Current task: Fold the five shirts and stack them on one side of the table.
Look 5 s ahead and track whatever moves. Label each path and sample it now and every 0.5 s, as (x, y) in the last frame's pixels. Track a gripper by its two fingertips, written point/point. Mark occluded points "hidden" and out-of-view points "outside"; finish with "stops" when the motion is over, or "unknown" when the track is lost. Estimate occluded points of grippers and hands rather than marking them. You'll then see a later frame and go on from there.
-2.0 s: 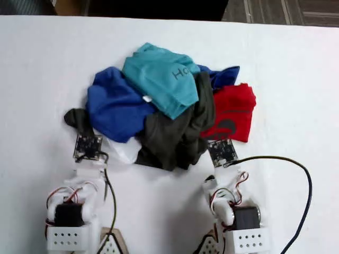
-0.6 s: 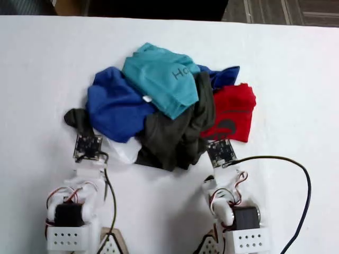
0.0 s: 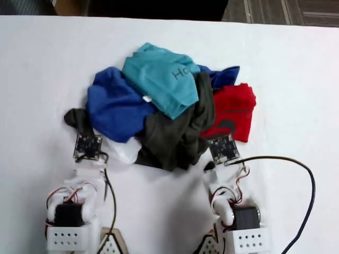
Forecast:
teal shirt: (163, 78) (163, 78) (163, 78) (163, 78) (163, 78) (163, 78) (163, 78) (165, 78) (168, 83) (130, 78) hidden
blue shirt: (139, 99) (139, 99) (139, 99) (139, 99) (139, 99) (139, 99) (139, 99) (139, 99) (141, 99) (123, 99) (22, 96)
dark gray shirt: (162, 130) (162, 130) (162, 130) (162, 130) (162, 130) (162, 130) (162, 130) (162, 130) (162, 130) (139, 132) (123, 134)
white shirt: (123, 139) (123, 139) (123, 139) (123, 139) (123, 139) (123, 139) (123, 139) (123, 139) (124, 135) (82, 124) (32, 124)
red shirt: (208, 113) (208, 113) (208, 113) (208, 113) (208, 113) (208, 113) (208, 113) (208, 113) (208, 113) (200, 113) (197, 113)
left gripper: (94, 175)/(87, 175) (94, 175)/(87, 175) (94, 175)/(87, 175) (94, 175)/(87, 175) (93, 174)/(86, 174) (83, 133)/(70, 129) (114, 111)/(93, 103) (146, 94)/(122, 86) (158, 102)/(145, 96) (103, 97)/(95, 95) outside
right gripper: (208, 164)/(215, 162) (205, 152)/(212, 150) (201, 154)/(213, 149) (200, 140)/(224, 133) (204, 138)/(230, 130) (204, 138)/(230, 130) (204, 139)/(229, 131) (207, 137)/(231, 127) stops

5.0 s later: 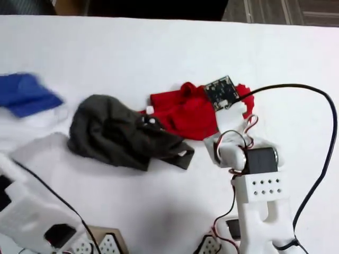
teal shirt: hidden (17, 115) (23, 108) (23, 108) hidden hidden (23, 108) hidden (23, 108) hidden hidden
blue shirt: (22, 96) (14, 136) (14, 149) (14, 149) (14, 149) (14, 149) (14, 149) hidden hidden hidden hidden
dark gray shirt: (123, 134) (123, 134) (124, 136) (119, 140) (62, 125) (29, 124) (30, 138) stops
white shirt: (32, 124) (43, 123) (39, 131) (35, 138) (33, 141) stops
left gripper: outside (19, 116)/(9, 112) (87, 107)/(57, 103) (118, 139)/(105, 132) outside outside outside (48, 91)/(13, 94) (82, 142)/(48, 130) (49, 153)/(25, 146) (59, 152)/(32, 144)
right gripper: (208, 137)/(231, 126) (208, 137)/(231, 126) (208, 137)/(231, 126) (208, 137)/(231, 126) (208, 137)/(231, 126) (208, 137)/(231, 126) (202, 131)/(224, 120) (188, 117)/(208, 106) (144, 107)/(160, 94) (147, 110)/(162, 98) (150, 104)/(162, 95)

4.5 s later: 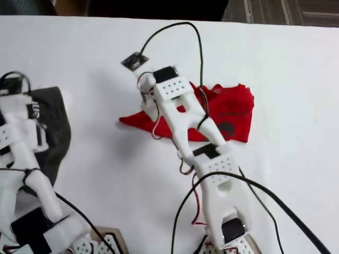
red shirt: (197, 113) (197, 113) (197, 113) (197, 113) (197, 113) (197, 113) (196, 111) (193, 111) (194, 151) (207, 150) (219, 153)
left gripper: (49, 153)/(25, 146) (59, 152)/(32, 144) (69, 150)/(39, 141) (79, 149)/(46, 139) (83, 145)/(49, 136) (85, 145)/(52, 135) (85, 145)/(52, 135) (88, 144)/(56, 134) (108, 146)/(79, 132) (135, 167)/(118, 142) (132, 169)/(113, 146)
right gripper: (147, 110)/(162, 98) (150, 104)/(162, 95) (153, 98)/(162, 92) (156, 93)/(162, 89) (151, 89)/(166, 80) (148, 103)/(160, 93) (158, 89)/(164, 85) (168, 73)/(174, 69) (194, 88)/(201, 83) (235, 88)/(242, 84) (269, 93)/(279, 92)

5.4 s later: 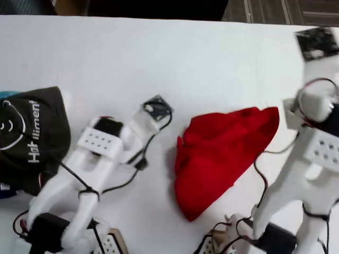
red shirt: (219, 153) (219, 154) (218, 154) (218, 154) (217, 154) (217, 154) (199, 146) (168, 133) (155, 128) (153, 130) (151, 132)
left gripper: (144, 167)/(126, 146) (143, 151)/(128, 134) (142, 135)/(131, 122) (141, 119)/(133, 110) (161, 140)/(154, 129) (181, 161)/(174, 148) (168, 152)/(160, 140) (133, 122)/(125, 115) (111, 118)/(98, 111) (98, 131)/(77, 123) (85, 145)/(56, 134)
right gripper: (287, 110)/(309, 110) (296, 118)/(317, 120) (305, 127)/(325, 130) (314, 135)/(333, 141) (312, 134)/(331, 139) (310, 133)/(330, 138) (300, 130)/(321, 132) (285, 124)/(307, 123) (261, 119)/(283, 115) (229, 114)/(250, 108) (197, 109)/(218, 101)

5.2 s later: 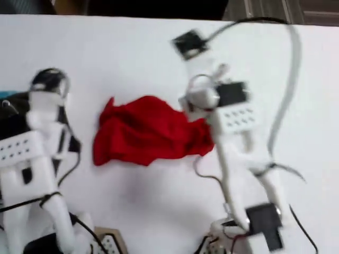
red shirt: (150, 132) (151, 133) (169, 130) (192, 127) (193, 128) (194, 129) (195, 132) (176, 120) (165, 112) (163, 123) (173, 137)
left gripper: (79, 150)/(48, 139) (65, 162)/(30, 152) (92, 163)/(62, 148) (128, 161)/(105, 140) (152, 163)/(133, 141) (152, 156)/(138, 139) (131, 139)/(124, 132) (85, 107)/(78, 103) (64, 89)/(57, 87) (66, 96)/(59, 93) (88, 126)/(82, 122)
right gripper: (184, 107)/(206, 98) (151, 128)/(163, 118) (179, 115)/(192, 109) (216, 98)/(234, 95) (218, 101)/(238, 97) (221, 102)/(243, 98) (226, 103)/(246, 100) (230, 87)/(239, 86) (237, 72)/(245, 71) (235, 79)/(244, 77) (225, 98)/(233, 95)

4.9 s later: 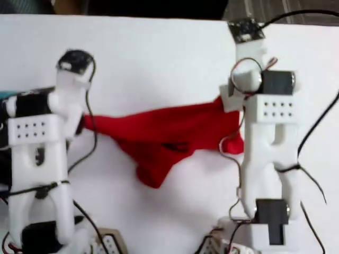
red shirt: (172, 136) (172, 140) (166, 144) (164, 142) (163, 137) (164, 133) (165, 134) (165, 134) (164, 133) (160, 125) (158, 107)
left gripper: (84, 123)/(77, 120) (99, 133)/(92, 129) (84, 135)/(75, 128) (83, 144)/(68, 135) (82, 147)/(62, 136) (93, 148)/(73, 135) (106, 149)/(89, 134) (103, 141)/(89, 129) (91, 128)/(82, 121) (75, 108)/(68, 104) (61, 94)/(55, 89)
right gripper: (224, 98)/(233, 95) (224, 100)/(235, 95) (204, 105)/(225, 97) (174, 124)/(193, 114) (157, 145)/(169, 136) (159, 130)/(167, 123) (168, 116)/(179, 108) (161, 134)/(173, 124) (145, 164)/(155, 151) (161, 143)/(169, 135) (191, 91)/(198, 85)

